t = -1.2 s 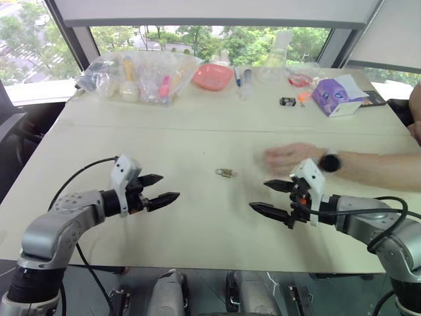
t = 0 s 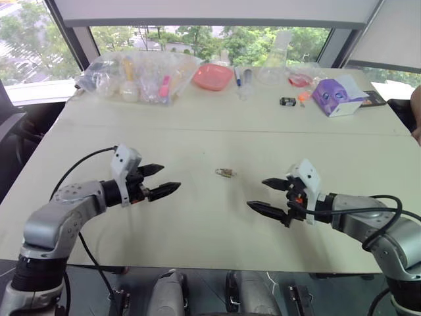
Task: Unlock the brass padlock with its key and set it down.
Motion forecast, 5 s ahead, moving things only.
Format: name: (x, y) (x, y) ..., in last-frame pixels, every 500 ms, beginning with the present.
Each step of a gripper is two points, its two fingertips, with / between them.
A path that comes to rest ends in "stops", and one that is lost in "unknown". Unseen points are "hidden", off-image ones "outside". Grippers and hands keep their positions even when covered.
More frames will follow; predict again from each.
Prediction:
brass padlock: (224, 172) (226, 173) (229, 174) (230, 174) (227, 171) (215, 154) (215, 160) (217, 160) (218, 157) (219, 153) (219, 149)
small metal key: (234, 174) (236, 175) (238, 176) (240, 176) (237, 174) (225, 157) (226, 160) (228, 160) (229, 158) (230, 154) (230, 149)
left gripper: (164, 167)/(181, 184) (187, 160)/(196, 180) (215, 157)/(216, 179) (232, 164)/(230, 183) (233, 169)/(233, 178) (223, 151)/(221, 161) (223, 155)/(222, 166) (226, 155)/(225, 166) (227, 152)/(225, 164) (228, 147)/(226, 160) (227, 142)/(225, 155)
right gripper: (262, 182)/(247, 203) (262, 182)/(246, 201) (264, 184)/(246, 201) (268, 183)/(248, 199) (269, 177)/(247, 189) (249, 161)/(234, 161) (229, 158)/(225, 153) (228, 159)/(226, 156) (228, 158)/(227, 155) (230, 153)/(229, 149) (230, 149)/(228, 147)

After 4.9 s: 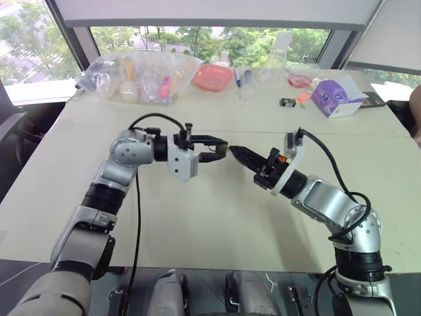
brass padlock: (219, 149) (216, 147) (212, 142) (216, 145) (219, 150) (220, 150) (223, 145) (221, 146) (220, 151) (224, 157) (223, 169)
small metal key: (230, 149) (227, 148) (224, 143) (229, 147) (232, 152) hidden hidden hidden hidden hidden hidden
left gripper: (228, 143)/(226, 155) (225, 141)/(222, 153) (221, 136)/(220, 149) (226, 140)/(224, 153) (231, 142)/(228, 160) (225, 126)/(224, 161) (197, 118)/(211, 139) (203, 122)/(216, 144) (196, 115)/(211, 135) (173, 119)/(190, 135) (172, 139)/(186, 155)
right gripper: (230, 149)/(229, 147) (227, 148)/(226, 145) (237, 159)/(234, 157) (232, 155)/(224, 154) (221, 154)/(219, 150) (221, 153)/(219, 151) (223, 148)/(221, 145) (220, 149)/(218, 147) (219, 155)/(217, 153) (223, 159)/(221, 156) (219, 169)/(215, 165)

